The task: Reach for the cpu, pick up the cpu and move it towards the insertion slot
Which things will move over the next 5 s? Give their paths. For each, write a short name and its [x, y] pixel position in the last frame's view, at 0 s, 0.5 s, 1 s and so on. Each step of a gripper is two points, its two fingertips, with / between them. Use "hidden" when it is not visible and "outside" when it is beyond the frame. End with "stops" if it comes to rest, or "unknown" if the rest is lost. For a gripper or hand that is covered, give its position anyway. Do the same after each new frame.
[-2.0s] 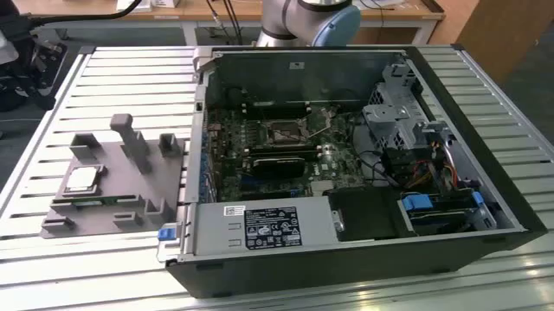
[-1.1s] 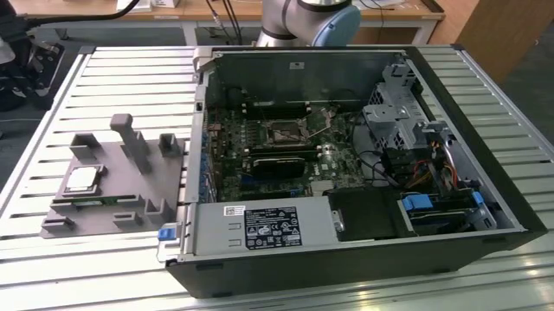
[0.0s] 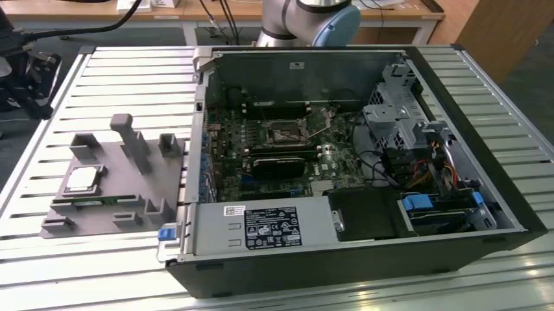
gripper: [46, 115]/[43, 115] [56, 119]/[37, 120] [65, 123]/[32, 124] [72, 126]/[29, 128] [75, 130]/[28, 132] [76, 134]/[30, 136] [77, 137]/[33, 140] [79, 141]/[35, 144] [82, 145]/[39, 148] [84, 149]/[42, 152] [86, 152]/[43, 154]

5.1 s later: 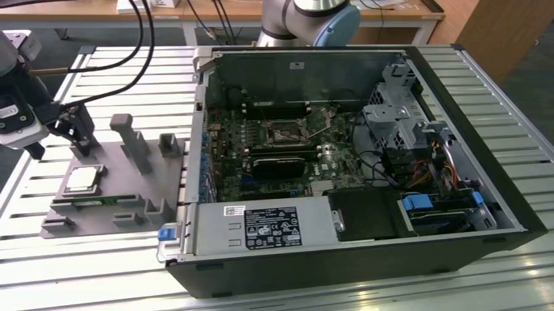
gripper: [86, 152]/[44, 155] [88, 155]/[46, 157] [89, 157]/[47, 159] [90, 159]/[49, 161] [92, 161]/[52, 164] [93, 164]/[53, 167] [95, 167]/[55, 170] [96, 170]/[57, 173] [98, 172]/[59, 175] stops

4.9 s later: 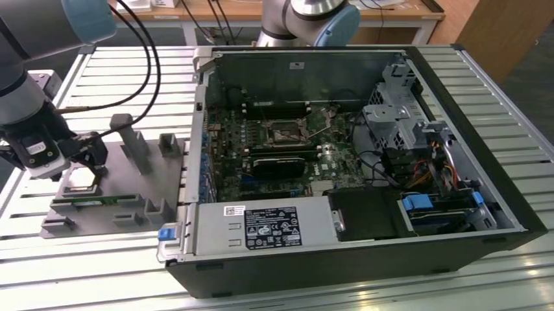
silver CPU chip: [82, 178] [82, 178] [82, 178] [82, 178] [81, 178] [81, 177] [79, 176] [76, 172] [73, 168] [70, 165] [68, 163]
gripper: [100, 175]/[61, 177] [100, 176]/[63, 179] [101, 177]/[64, 180] [100, 179]/[67, 181] [98, 179]/[70, 182] [97, 180]/[71, 182] [96, 178]/[70, 180] [93, 175]/[67, 176] [89, 170]/[62, 172] [87, 168]/[60, 169] [86, 166]/[58, 168]

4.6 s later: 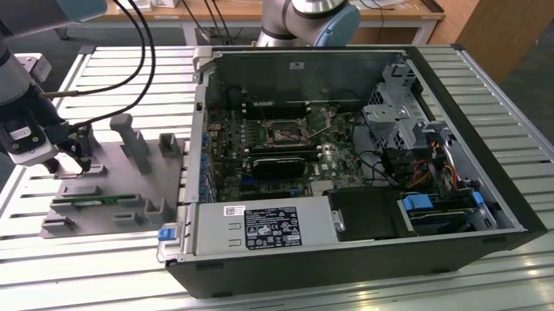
silver CPU chip: [70, 164] [68, 163] [66, 161] [65, 160] [63, 159] [62, 157] stops
gripper: [87, 167]/[59, 169] [86, 166]/[58, 168] [84, 164]/[56, 166] [82, 162]/[54, 164] [81, 161]/[53, 162] stops

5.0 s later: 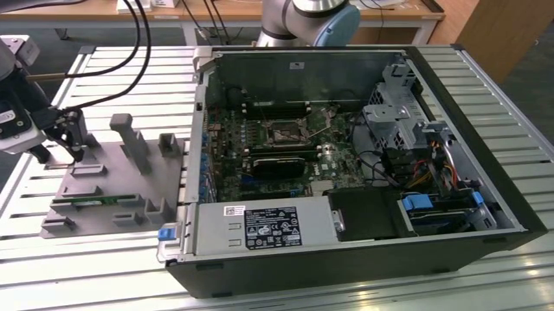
silver CPU chip: [59, 155] [58, 154] [57, 153] [55, 151] [53, 149] [51, 146] [49, 144] [47, 141] [45, 138] [42, 136] [39, 133]
gripper: [79, 157]/[50, 159] [79, 157]/[50, 159] [77, 156]/[49, 158] [76, 153]/[46, 155] [74, 152]/[45, 153] [72, 149]/[42, 151] [69, 146]/[39, 148] [68, 144]/[37, 146] [66, 142]/[36, 144] [64, 140]/[33, 142] [61, 136]/[29, 137]

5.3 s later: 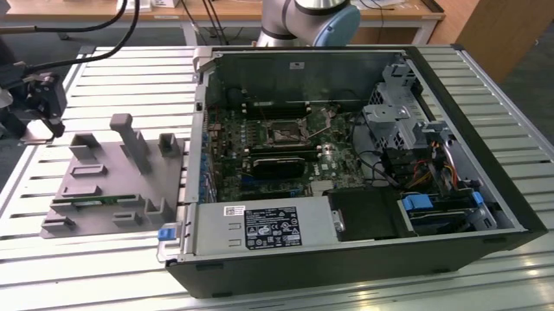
silver CPU chip: [37, 130] [34, 126] [30, 122] [27, 118] [23, 113] [19, 108] [14, 102] [9, 96] [5, 90] [9, 87] [17, 86]
gripper: [59, 133]/[27, 135] [56, 129]/[24, 131] [54, 126]/[21, 127] [50, 121]/[17, 123] [47, 116]/[13, 118] [43, 111]/[8, 113] [39, 105]/[3, 107] [34, 99]/outside [30, 93]/outside [34, 91]/outside [43, 90]/[6, 92]

